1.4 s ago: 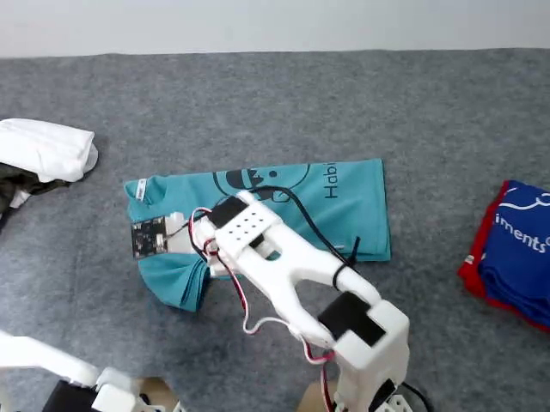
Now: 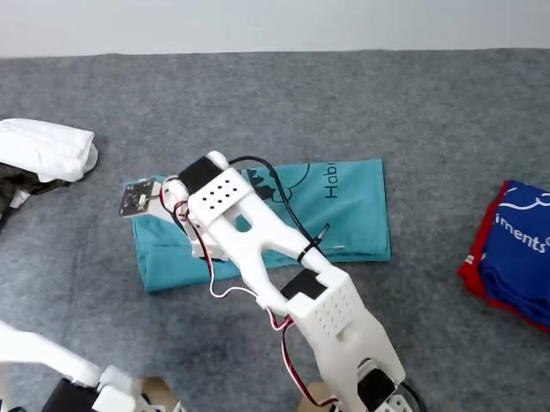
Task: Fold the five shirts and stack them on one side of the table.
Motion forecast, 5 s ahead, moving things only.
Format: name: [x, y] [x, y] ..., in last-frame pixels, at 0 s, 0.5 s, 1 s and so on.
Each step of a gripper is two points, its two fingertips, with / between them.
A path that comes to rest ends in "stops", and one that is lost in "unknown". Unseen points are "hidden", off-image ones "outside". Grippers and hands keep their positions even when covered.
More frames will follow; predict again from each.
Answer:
right gripper: [215, 257]/[223, 244] [214, 260]/[221, 250] [212, 263]/[218, 255] [214, 262]/[219, 256] [225, 242]/[230, 236] [238, 223]/[244, 218] [256, 210]/[264, 203] [276, 199]/[288, 190] [307, 197]/[325, 189] [337, 194]/[361, 188] [352, 193]/[375, 188]

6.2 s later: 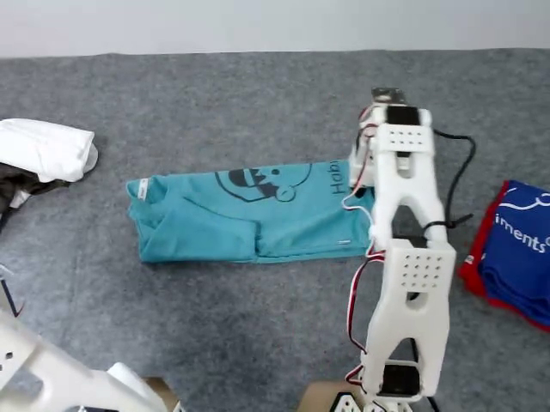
teal printed shirt: [262, 214] [298, 215] [308, 215] [286, 215] [274, 215] [262, 214] [255, 214] stops
right gripper: [362, 192]/[370, 191] [398, 198]/[406, 198] [382, 197]/[390, 196] [310, 190]/[316, 187] [267, 191]/[273, 187] [225, 193]/[230, 188] [203, 194]/[209, 188] [232, 198]/[239, 192] [251, 220]/[257, 215] [225, 233]/[231, 227] [226, 219]/[232, 214]

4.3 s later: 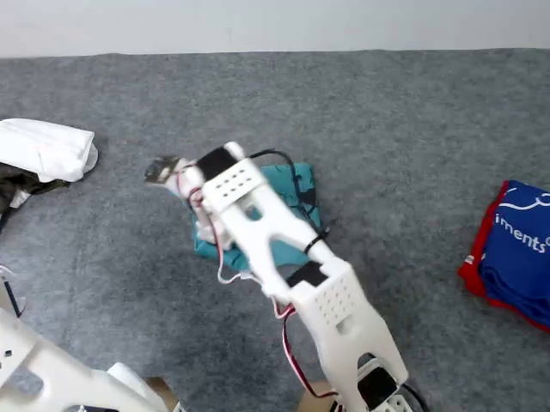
right gripper: [227, 243]/[232, 238] [223, 217]/[229, 212] [230, 222]/[236, 217] [230, 232]/[236, 227] [199, 256]/[205, 251] [215, 237]/[220, 232] [199, 262]/[205, 257] [244, 216]/[250, 211] [254, 221]/[260, 217] [211, 244]/[216, 238] [223, 234]/[229, 229]

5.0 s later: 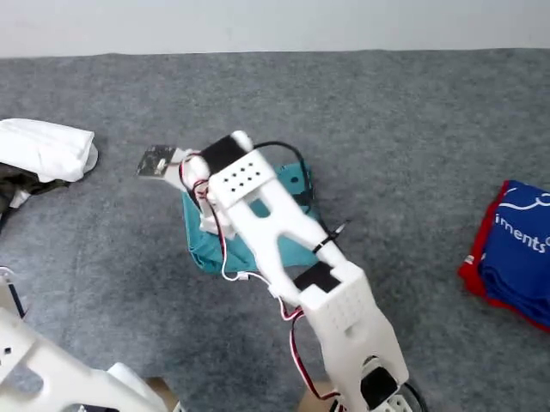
right gripper: [223, 234]/[229, 229] [197, 266]/[203, 261] [209, 252]/[214, 246] [203, 259]/[208, 254] [200, 230]/[205, 225] [197, 201]/[202, 196] [208, 179]/[213, 174] [228, 161]/[234, 156] [269, 196]/[277, 192] [272, 228]/[297, 224] [271, 232]/[317, 231]

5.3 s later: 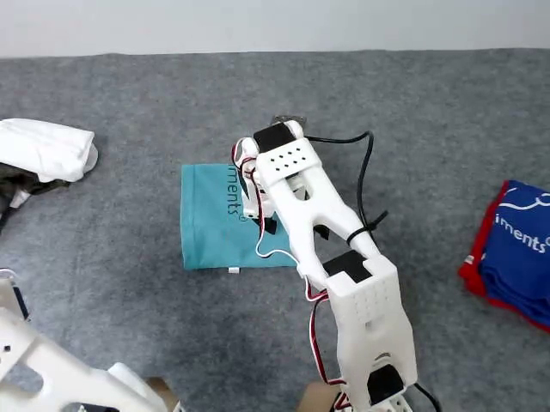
teal printed shirt: [247, 215] [247, 217] [248, 217] [271, 220] [325, 211] [334, 205] stops
right gripper: [272, 232]/[325, 236] [274, 243]/[313, 243] [275, 243]/[286, 241] [309, 231]/[319, 228] [371, 203]/[379, 200] [381, 192]/[390, 190] [371, 200]/[384, 197] [397, 193]/[407, 191] [400, 191]/[410, 189] [350, 199]/[362, 195] [328, 186]/[341, 182]

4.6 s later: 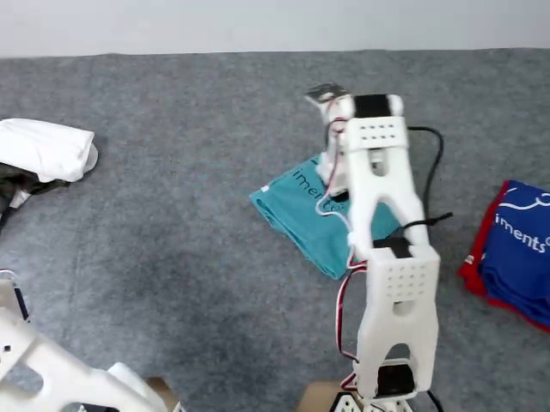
right gripper: [339, 200]/[351, 196] [326, 182]/[338, 179] [324, 167]/[337, 165] [359, 168]/[373, 170] [359, 188]/[375, 192] [350, 190]/[369, 202] [331, 195]/[368, 216] [338, 199]/[381, 233] [336, 202]/[370, 231] [344, 204]/[360, 216] [348, 202]/[358, 210]

